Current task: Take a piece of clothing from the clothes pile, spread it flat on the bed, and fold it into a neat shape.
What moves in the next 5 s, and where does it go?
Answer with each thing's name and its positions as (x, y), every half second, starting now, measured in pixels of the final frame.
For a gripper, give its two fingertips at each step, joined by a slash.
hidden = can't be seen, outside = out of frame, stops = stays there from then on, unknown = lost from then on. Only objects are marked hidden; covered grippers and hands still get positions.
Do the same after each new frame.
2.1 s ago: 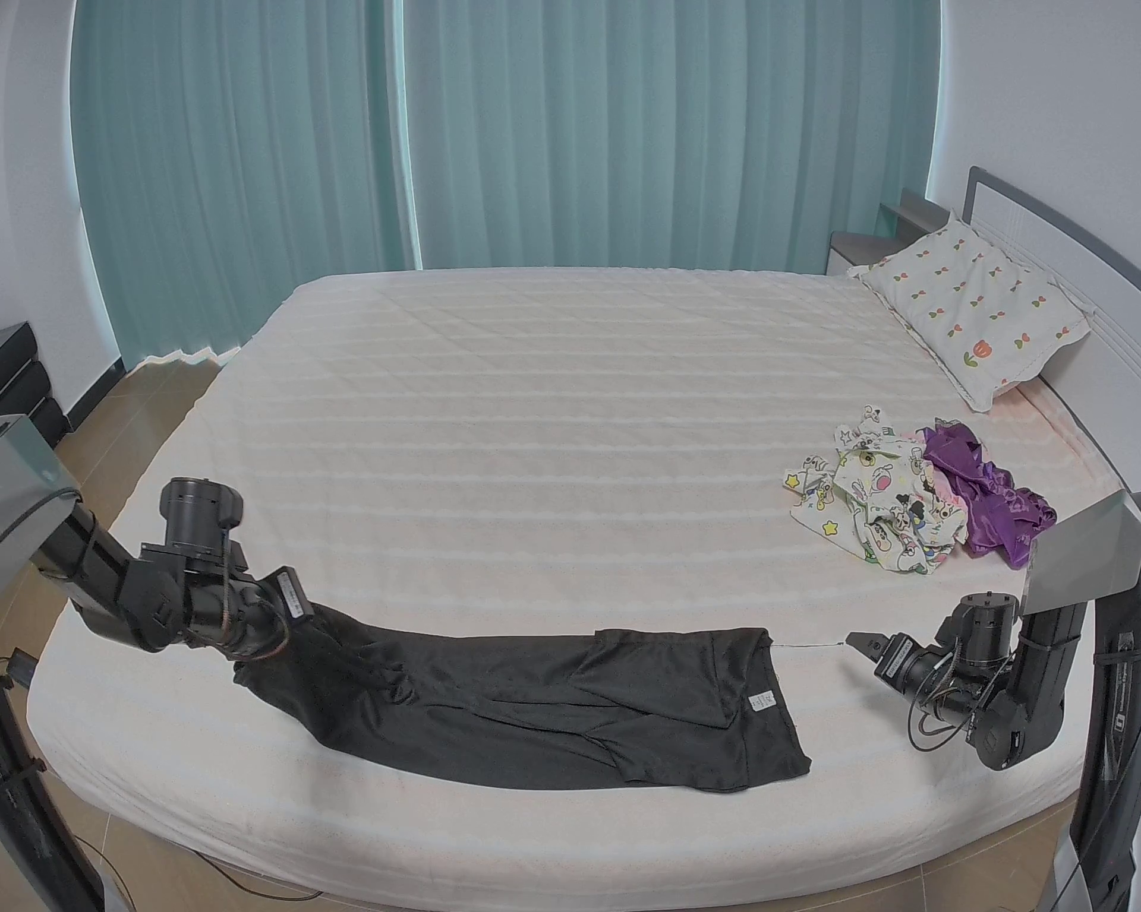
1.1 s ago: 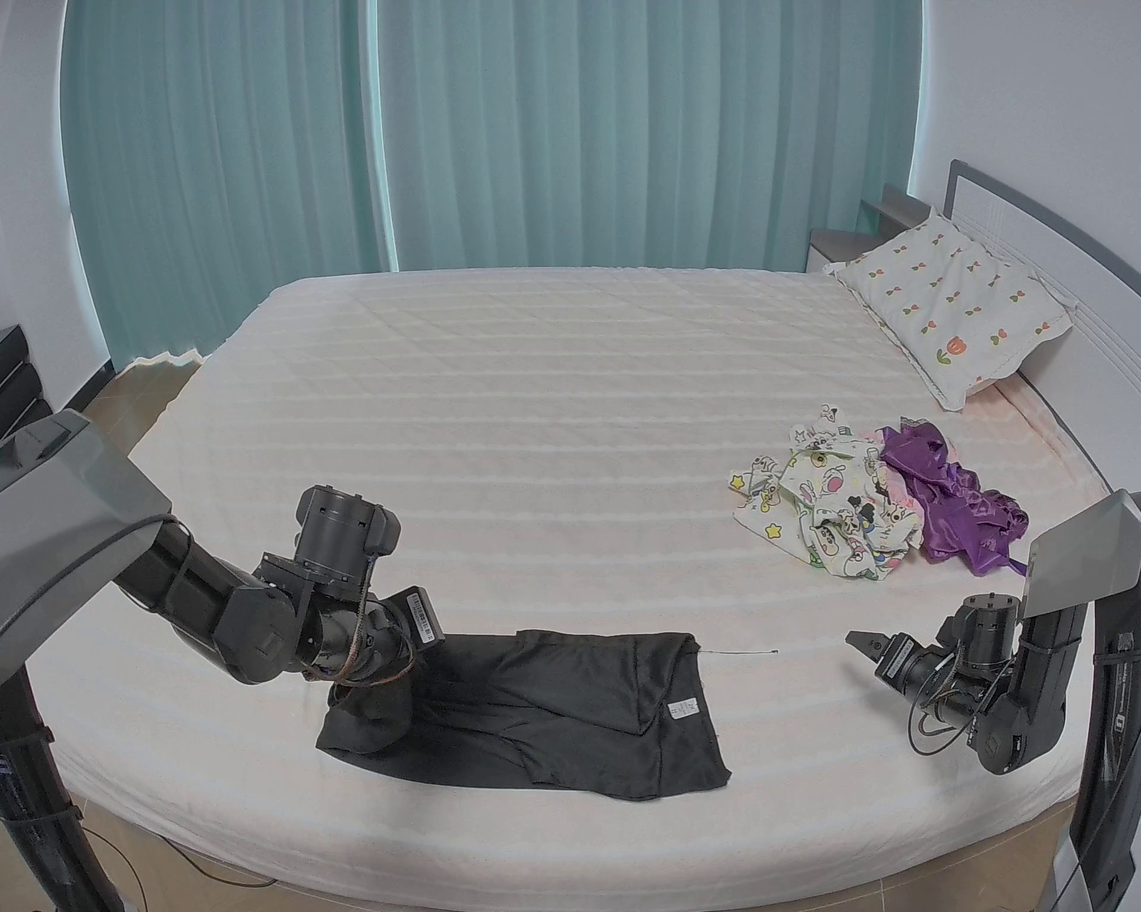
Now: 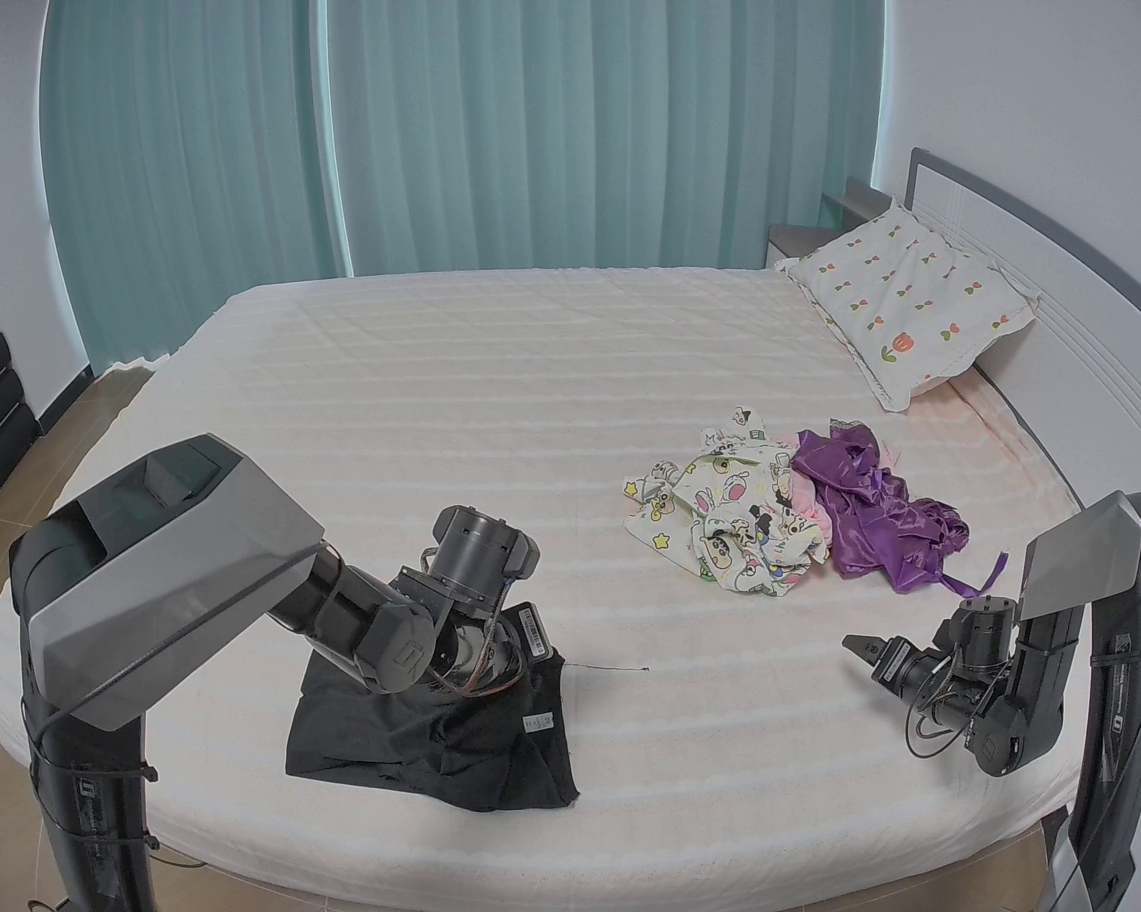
black trousers: (435, 727) (436, 719) (437, 712) (439, 696) (452, 686) (514, 688) (588, 689) (633, 695) stops
robot's left gripper: (499, 654)/(527, 644) (476, 654)/(556, 609) (440, 701)/(513, 641) (412, 736)/(477, 672) (383, 709)/(434, 637) (358, 701)/(403, 629) (356, 703)/(399, 632) (359, 705)/(402, 638) stops
robot's right gripper: (850, 639)/(894, 674) (849, 642)/(893, 676) (847, 644)/(891, 678) (841, 651)/(886, 684) (838, 650)/(883, 683) (802, 647)/(851, 677) (711, 615)/(764, 645) (653, 646)/(712, 669) (653, 614)/(711, 639) (713, 580)/(765, 615) (726, 626)/(778, 654)

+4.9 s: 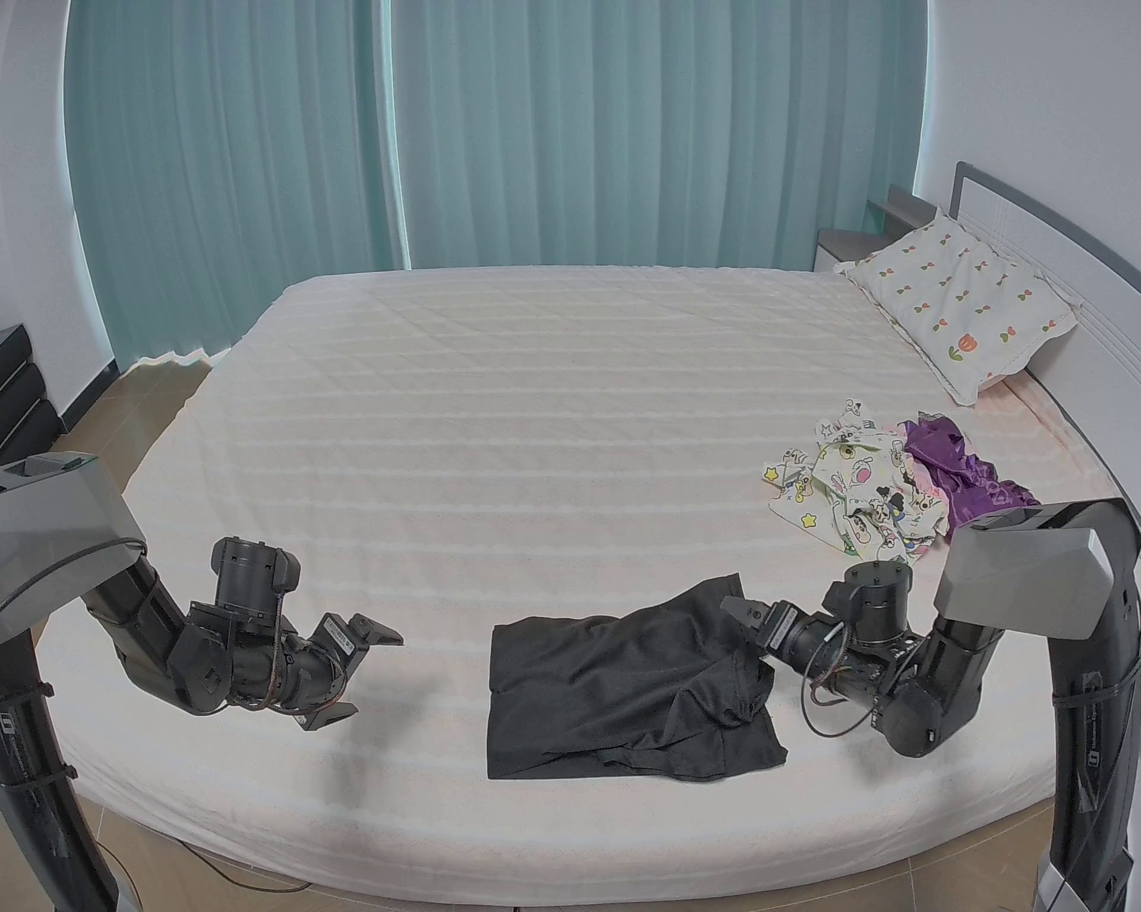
robot's right gripper: (729, 601)/(780, 634) (709, 679)/(766, 692) (744, 707)/(747, 707) (779, 730)/(782, 730) (777, 750)/(808, 746) (759, 647)/(812, 660) (725, 603)/(772, 628) (737, 607)/(764, 621) (773, 612)/(776, 614) (720, 586)/(766, 611) (730, 595)/(738, 600)

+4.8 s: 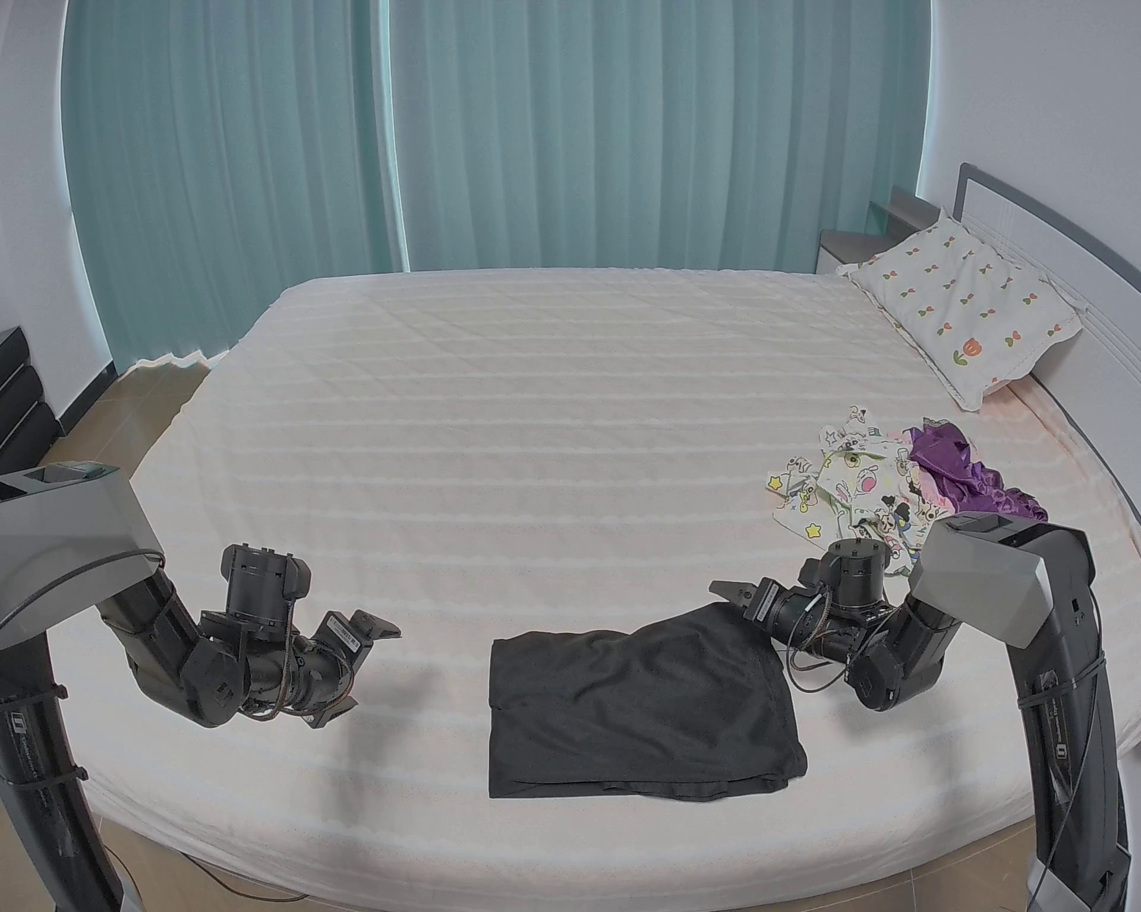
black trousers: (644, 705) (644, 704) (646, 704) (648, 704) (646, 686) (644, 666) stops
robot's right gripper: (716, 584)/(750, 606) (754, 595)/(756, 596) (772, 593)/(775, 595) (763, 565)/(807, 598) (764, 627)/(815, 659) (748, 688)/(802, 709) (783, 714)/(786, 715) (786, 725)/(799, 728) (782, 661)/(831, 678) (736, 645)/(787, 662) (749, 638)/(799, 656)

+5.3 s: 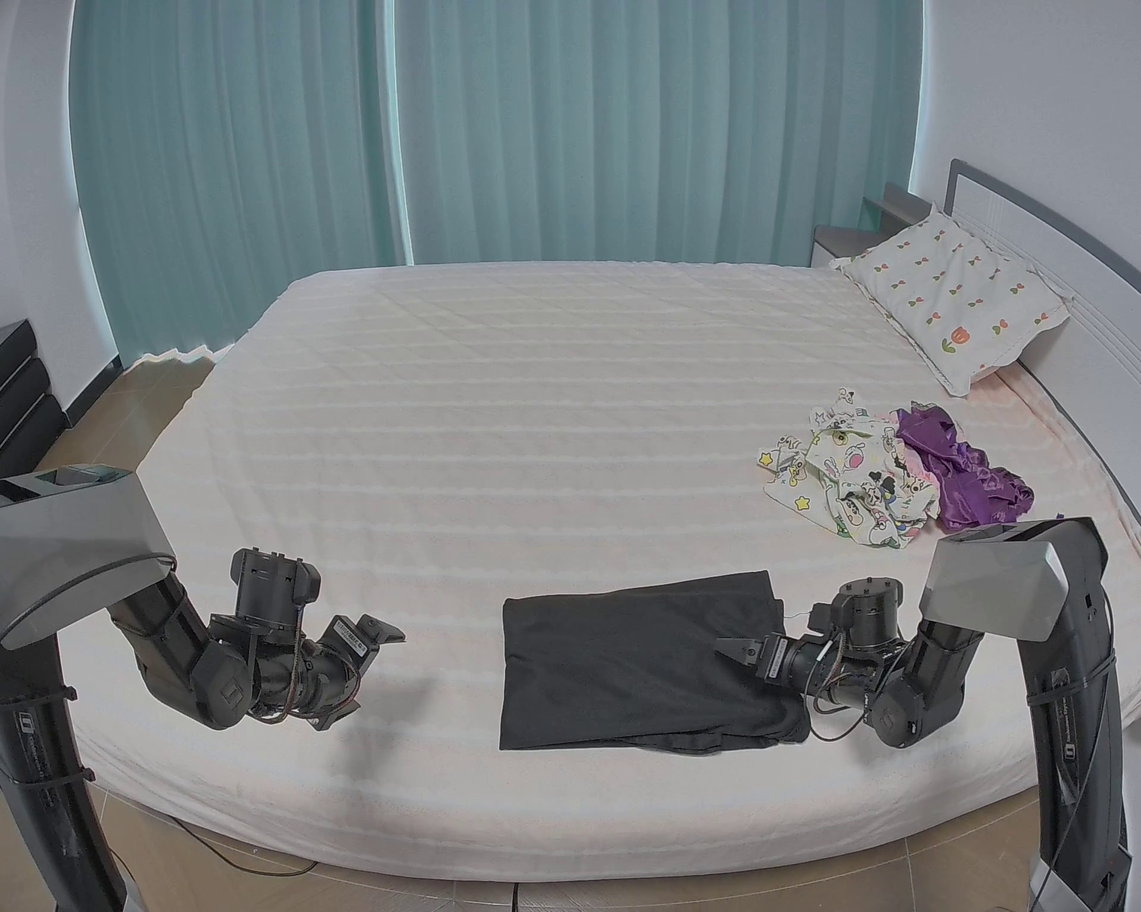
black trousers: (651, 666) (649, 668) (644, 669) (638, 670) (633, 672) (640, 673) (643, 676) (640, 679) (639, 685) stops
robot's left gripper: (358, 703)/(401, 638) (358, 703)/(402, 638) (357, 704)/(401, 639) (358, 703)/(402, 638) (358, 703)/(402, 638) (358, 703)/(403, 639) (358, 704)/(402, 639) (358, 704)/(402, 639) (358, 703)/(402, 639) (359, 703)/(403, 639) (400, 711)/(450, 648)
robot's right gripper: (718, 642)/(770, 656) (694, 650)/(740, 660) (716, 658)/(721, 659) (720, 657)/(725, 658) (725, 657)/(729, 658) (732, 652)/(737, 653) (734, 654)/(738, 655) (734, 655)/(739, 657) (710, 644)/(761, 659) (768, 609)/(814, 631) (768, 612)/(815, 634)

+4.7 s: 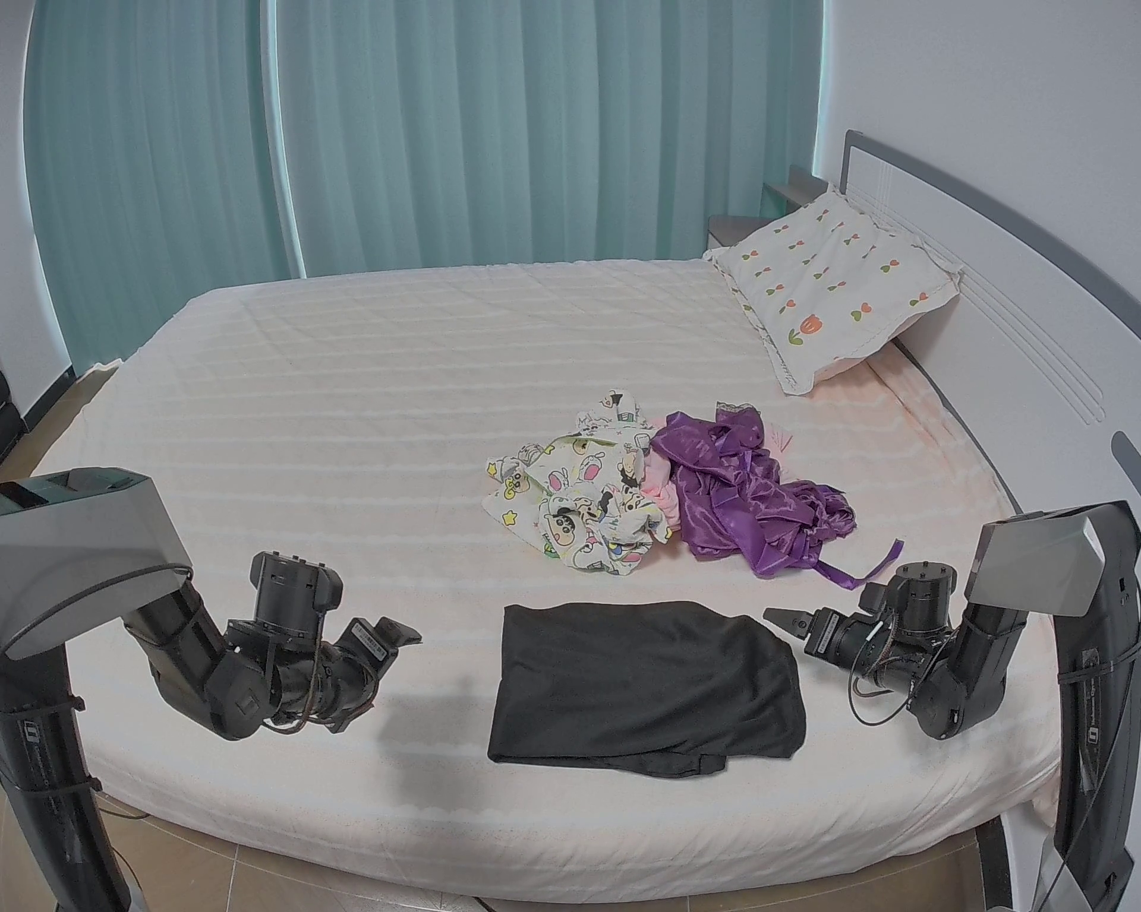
black trousers: (644, 688) (644, 688) (644, 688) (644, 688) (645, 688) (628, 692) (617, 696) stops
robot's left gripper: (369, 702)/(416, 638) (432, 723)/(487, 662) (452, 738)/(528, 710) (472, 753)/(550, 745) (495, 740)/(547, 733) (481, 757)/(486, 756) (449, 771)/(478, 767) (435, 695)/(507, 671) (455, 649)/(519, 625) (444, 630)/(448, 629) (448, 637)/(472, 624)

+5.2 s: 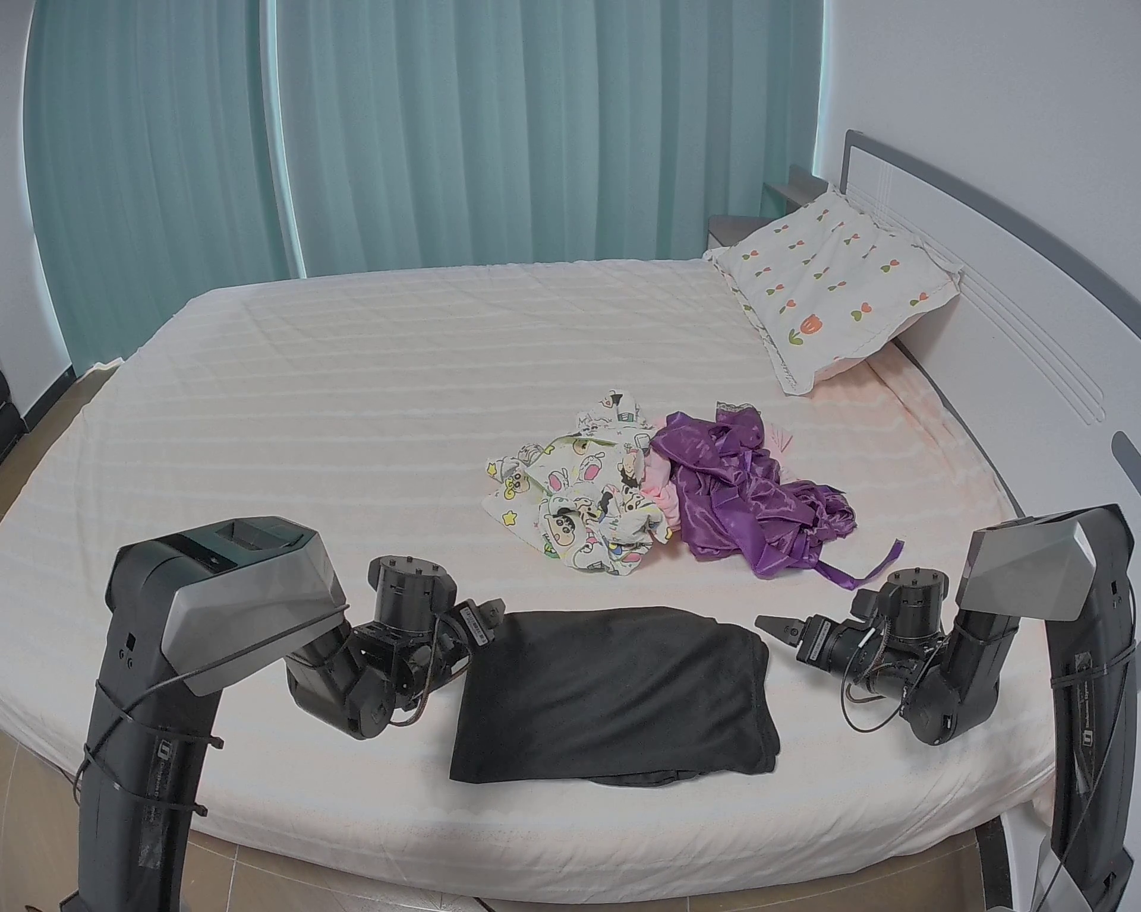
robot's left gripper: (436, 637)/(498, 606) (467, 641)/(513, 621) (464, 619)/(468, 617) (443, 628)/(466, 617) (399, 633)/(460, 597) (324, 580)/(387, 534) (209, 594)/(265, 551) (114, 690)/(161, 683) (69, 746)/(117, 766) (14, 730)/(74, 751) outside/(60, 752)
robot's right gripper: (760, 619)/(807, 639) (758, 619)/(805, 640) (758, 621)/(805, 641) (759, 621)/(806, 642) (761, 604)/(808, 625) (809, 532)/(860, 558) (925, 518)/(975, 541) (1014, 606)/(1056, 616) (1050, 752)/(1094, 729) (1062, 779)/(1119, 732) (1055, 791)/(1113, 734)

